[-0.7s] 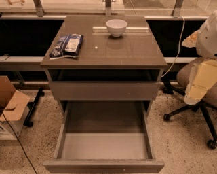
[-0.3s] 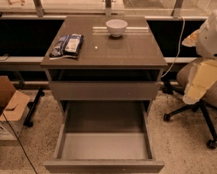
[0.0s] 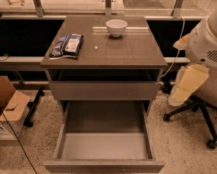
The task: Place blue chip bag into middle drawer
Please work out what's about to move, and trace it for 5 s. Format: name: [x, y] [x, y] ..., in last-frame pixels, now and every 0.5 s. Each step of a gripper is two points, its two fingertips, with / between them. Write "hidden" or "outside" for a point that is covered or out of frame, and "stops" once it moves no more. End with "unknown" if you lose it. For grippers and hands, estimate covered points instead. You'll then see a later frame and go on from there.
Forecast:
blue chip bag: [67, 47] [67, 47] [67, 47] [67, 47] [67, 47] [67, 47] [67, 47] [67, 47] [65, 46] [66, 46] [75, 47]
robot gripper: [174, 103]/[175, 46] [147, 92]/[155, 40] [132, 82]/[143, 34] [120, 75]/[134, 32] [103, 74]/[120, 34] [83, 68]/[101, 32] [70, 63]/[87, 32] [63, 60]/[78, 34] [63, 57]/[72, 40] [67, 54]/[72, 46] [75, 52]/[78, 47]

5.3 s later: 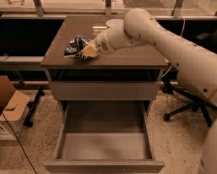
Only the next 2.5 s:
blue chip bag: [80, 48] [92, 68] [111, 99] [107, 119] [100, 127] [96, 130]
robot gripper: [82, 52]/[84, 48] [95, 73]/[98, 68] [115, 103]/[117, 98] [110, 122]/[112, 117] [102, 129]/[104, 126] [97, 132]/[99, 129]

